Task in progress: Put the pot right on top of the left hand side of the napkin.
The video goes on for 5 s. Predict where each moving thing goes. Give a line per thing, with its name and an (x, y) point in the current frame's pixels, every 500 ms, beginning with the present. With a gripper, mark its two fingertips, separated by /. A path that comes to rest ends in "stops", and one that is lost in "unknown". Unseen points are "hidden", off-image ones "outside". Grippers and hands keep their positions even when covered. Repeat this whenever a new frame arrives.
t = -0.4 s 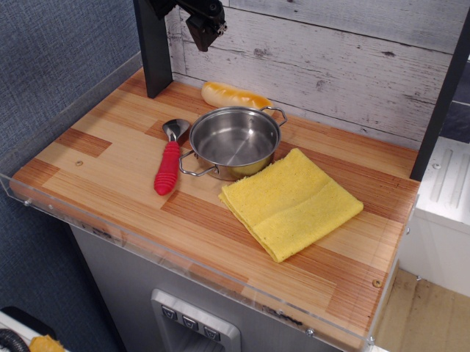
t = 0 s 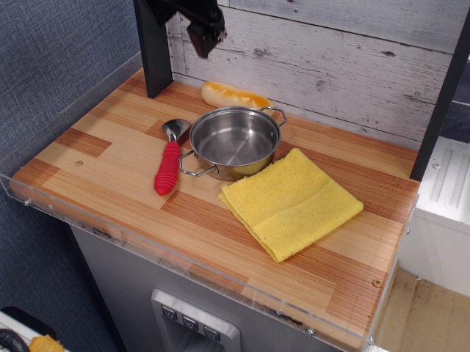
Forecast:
silver metal pot: (234, 143) (234, 143) (234, 143) (234, 143) (234, 143) (234, 143) (237, 146) (244, 153) (254, 154) (258, 155) (259, 141)
yellow folded napkin: (290, 204) (290, 204) (290, 204) (290, 204) (290, 204) (290, 204) (295, 207) (306, 215) (312, 220) (315, 223) (316, 223)
black robot gripper: (161, 24)/(203, 56) (166, 19)/(210, 45) (171, 14)/(217, 33) (176, 34)/(220, 50) (181, 71)/(222, 87) (195, 97)/(231, 112) (208, 121)/(239, 137) (211, 136)/(235, 151) (218, 134)/(230, 141) (220, 132)/(227, 135) (221, 113)/(228, 117)

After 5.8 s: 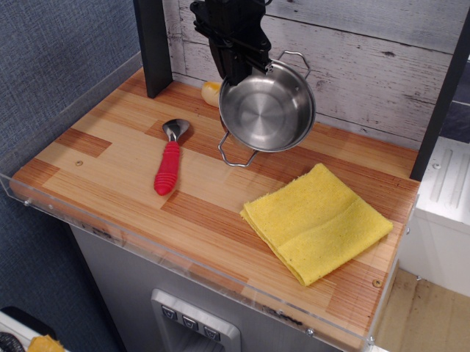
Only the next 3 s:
silver metal pot: (267, 107) (292, 136) (310, 161) (295, 166) (284, 166) stops
yellow folded napkin: (316, 223) (318, 228) (321, 233) stops
black robot gripper: (227, 80)/(234, 84) (252, 107)/(260, 111) (270, 129)/(278, 134) (262, 129)/(278, 139) (257, 121)/(284, 141) (256, 111)/(290, 135) (254, 90)/(287, 114)

